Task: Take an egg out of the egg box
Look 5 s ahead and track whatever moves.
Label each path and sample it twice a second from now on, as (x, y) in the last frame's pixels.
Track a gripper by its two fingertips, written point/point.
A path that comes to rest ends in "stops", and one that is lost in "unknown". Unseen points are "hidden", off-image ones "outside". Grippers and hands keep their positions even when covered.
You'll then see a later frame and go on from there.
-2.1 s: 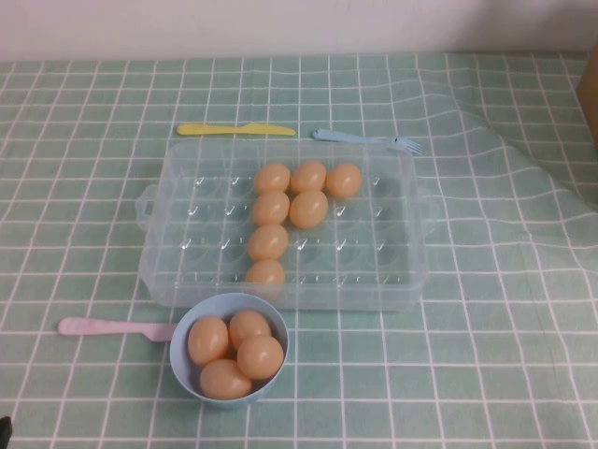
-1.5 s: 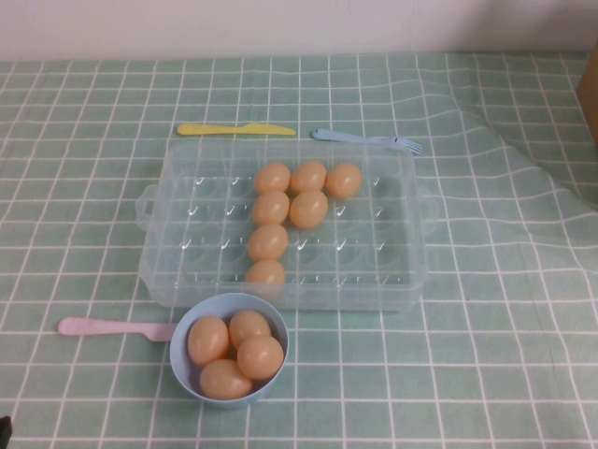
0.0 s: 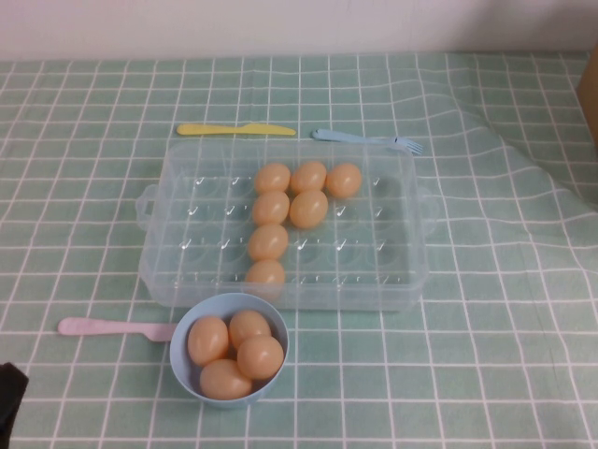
brown egg: (265, 279) (265, 279) (265, 279) (265, 279) (265, 279) (265, 279) (265, 279) (264, 279) (264, 279) (258, 275) (244, 264)
robot's left gripper: (8, 381)/(8, 381) (61, 320)/(61, 320) (172, 239)/(172, 239) (265, 243)/(265, 243) (251, 233)/(290, 245) (247, 241)/(286, 249) (243, 260)/(282, 269) (248, 264)/(286, 272) (249, 272)/(287, 280) (249, 276)/(285, 284) (260, 252)/(290, 259)

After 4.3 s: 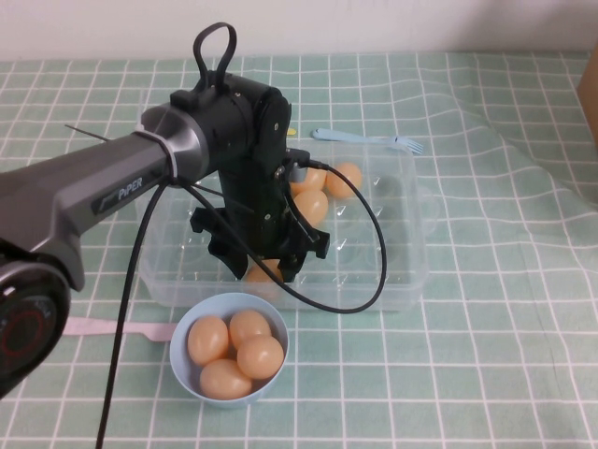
brown egg: (263, 279) (250, 268) (236, 258) (225, 250) hidden hidden (230, 328) stops
robot's left gripper: (248, 273)/(287, 282) (255, 272)/(285, 279) (266, 208)/(297, 218) (199, 266)/(233, 281) (206, 300)/(226, 327) (219, 306)/(237, 333) (214, 291)/(240, 332) (188, 256)/(196, 267) (136, 279)/(136, 279) (120, 337)/(120, 337) (86, 291)/(86, 291)

